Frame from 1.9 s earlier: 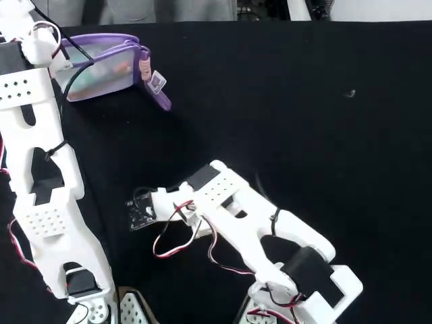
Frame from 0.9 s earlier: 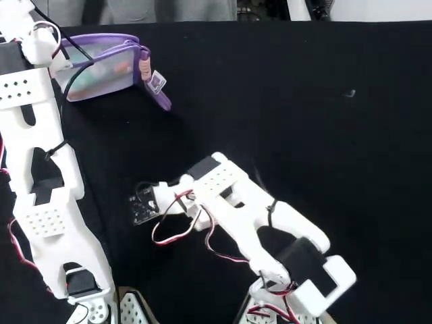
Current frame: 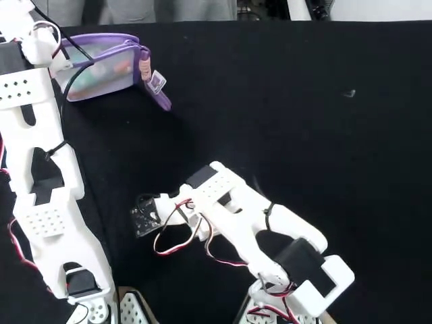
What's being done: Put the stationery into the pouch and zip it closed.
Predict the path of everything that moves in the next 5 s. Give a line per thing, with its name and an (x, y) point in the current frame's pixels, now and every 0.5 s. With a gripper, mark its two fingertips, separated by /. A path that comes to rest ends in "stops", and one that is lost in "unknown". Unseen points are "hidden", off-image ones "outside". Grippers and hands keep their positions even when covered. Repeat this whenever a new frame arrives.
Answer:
purple mesh zipper pouch: (99, 67) (128, 72) (170, 81) (196, 87) (197, 86) stops
white eraser: hidden hidden hidden (237, 80) (228, 65) (217, 59) hidden hidden hidden hidden hidden
left gripper: (65, 70)/(66, 65) (93, 74)/(95, 68) (137, 82)/(138, 77) (163, 88)/(165, 82) (163, 88)/(165, 82) (164, 88)/(165, 82) (166, 88)/(167, 82) (163, 88)/(165, 82) (163, 88)/(165, 82) (163, 88)/(165, 82) (163, 88)/(171, 67)
right gripper: (209, 229)/(217, 221) (217, 190)/(227, 180) (224, 129)/(238, 116) (226, 83)/(245, 73) (218, 67)/(238, 63) (206, 62)/(229, 57) (214, 64)/(254, 56) (257, 78)/(297, 71) (234, 103)/(261, 90) (242, 98)/(260, 91) (247, 93)/(261, 89)

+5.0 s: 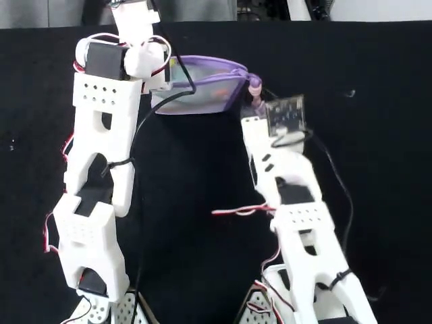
purple mesh zipper pouch: (200, 85) (192, 90) (221, 81) (280, 79) (340, 76) (385, 76) (296, 90) (272, 124) (259, 173) stops
white eraser: hidden hidden (220, 100) hidden hidden hidden hidden hidden (253, 146) stops
left gripper: (163, 88)/(171, 67) (161, 54)/(178, 23) (161, 55)/(178, 24) (164, 61)/(180, 33) (167, 66)/(183, 41) (170, 70)/(186, 49) (158, 69)/(173, 47) (122, 68)/(134, 43) (112, 76)/(124, 51) (95, 84)/(105, 61) (19, 104)/(19, 81)
right gripper: (247, 93)/(261, 89) (251, 67)/(262, 65) (286, 36)/(297, 34) (321, 31)/(332, 29) (357, 25)/(367, 25) (385, 20)/(395, 22) (305, 41)/(316, 39) (236, 89)/(252, 83) (246, 111)/(282, 100) (240, 151)/(274, 133) (200, 222)/(224, 201)

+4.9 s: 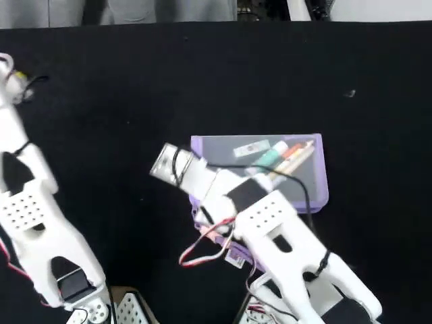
purple mesh zipper pouch: (259, 173) (259, 173) (259, 173) (259, 173) (259, 174) (246, 170) (236, 146) (217, 102) (243, 89) (304, 99) (340, 135)
white eraser: (251, 148) (251, 148) (251, 148) (251, 148) (251, 149) (240, 147) hidden hidden hidden (286, 84) (323, 114)
left gripper: (20, 101)/(22, 78) (12, 113)/(8, 90) (8, 117)/(3, 95) (8, 117)/(3, 95) (8, 118)/(2, 95) (7, 118)/(2, 95) (26, 112)/(22, 89) (70, 108)/(70, 85) (117, 109)/(120, 88) (159, 112)/(167, 93) (167, 112)/(176, 93)
right gripper: (201, 220)/(225, 200) (194, 228)/(218, 207) (193, 228)/(214, 209) (190, 233)/(208, 215) (193, 236)/(204, 224) (178, 207)/(185, 200) (166, 151)/(174, 145) (172, 76)/(181, 71) (243, 48)/(252, 45) (355, 57)/(365, 59) (402, 127)/(407, 132)

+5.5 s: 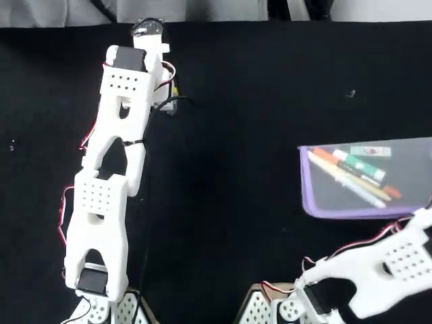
purple mesh zipper pouch: (370, 178) (312, 171) (264, 146) (243, 128) (242, 128) (241, 128) (241, 128) (239, 128) (239, 127) (237, 126) (242, 132)
white eraser: (371, 151) (323, 145) (282, 126) hidden hidden hidden hidden hidden hidden hidden hidden
left gripper: (167, 112)/(176, 92) (165, 116)/(173, 95) (157, 121)/(164, 100) (155, 126)/(164, 108) (148, 126)/(164, 116) (140, 126)/(163, 124) (161, 136)/(185, 145) (186, 141)/(203, 157) (188, 148)/(204, 167) (201, 159)/(217, 180) (209, 140)/(226, 166)
right gripper: (431, 211)/(431, 219) (379, 203)/(387, 204) (272, 197)/(282, 191) (217, 158)/(227, 152) (216, 156)/(226, 150) (215, 155)/(225, 148) (214, 156)/(225, 150) (210, 161)/(220, 154) (209, 161)/(219, 154) (205, 157)/(215, 150) (211, 154)/(222, 148)

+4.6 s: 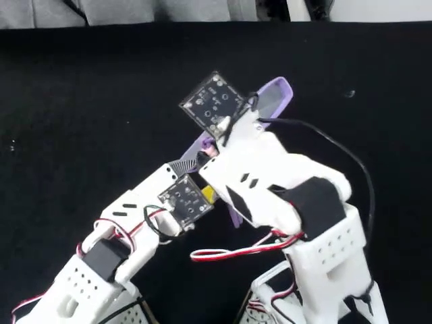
purple mesh zipper pouch: (236, 126) (243, 133) (242, 136) (238, 135) (234, 132) (231, 132) (234, 134) (242, 136) (248, 137) stops
left gripper: (204, 162)/(220, 182) (210, 134)/(227, 162) (200, 137)/(219, 154) (206, 137)/(222, 154) (216, 137)/(228, 157) (166, 134)/(184, 146) (145, 141)/(167, 151) (175, 156)/(194, 170) (209, 162)/(226, 180) (231, 157)/(245, 175) (247, 154)/(259, 177)
right gripper: (204, 156)/(215, 149) (213, 153)/(223, 147) (222, 155)/(232, 149) (227, 161)/(237, 154) (231, 167)/(240, 161) (230, 176)/(240, 170) (242, 187)/(251, 181) (261, 195)/(271, 189) (272, 199)/(282, 193) stops

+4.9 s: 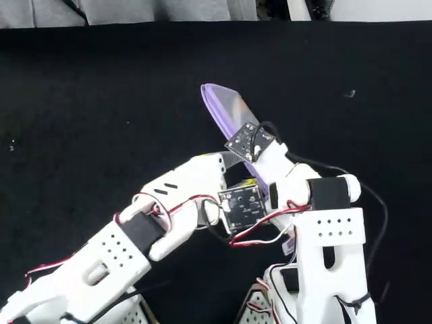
purple mesh zipper pouch: (247, 140) (248, 133) (263, 128) (275, 124) (280, 122) (304, 111) (351, 132) (348, 134) (329, 142) (325, 141) (324, 142)
white eraser: hidden hidden hidden hidden (240, 124) (259, 115) (361, 113) hidden hidden hidden hidden
left gripper: (248, 157)/(261, 179) (239, 146)/(252, 169) (228, 141)/(240, 162) (223, 139)/(234, 158) (223, 138)/(234, 158) (223, 139)/(234, 159) (223, 139)/(234, 159) (231, 151)/(241, 171) (251, 161)/(261, 182) (274, 157)/(284, 178) (285, 156)/(293, 176)
right gripper: (271, 200)/(281, 194) (273, 194)/(282, 188) (307, 151)/(317, 146) (316, 127)/(326, 122) (307, 120)/(318, 115) (366, 109)/(375, 107) (409, 154)/(419, 151) (370, 169)/(379, 164) (313, 180)/(323, 173) (306, 175)/(316, 169) (307, 175)/(316, 169)

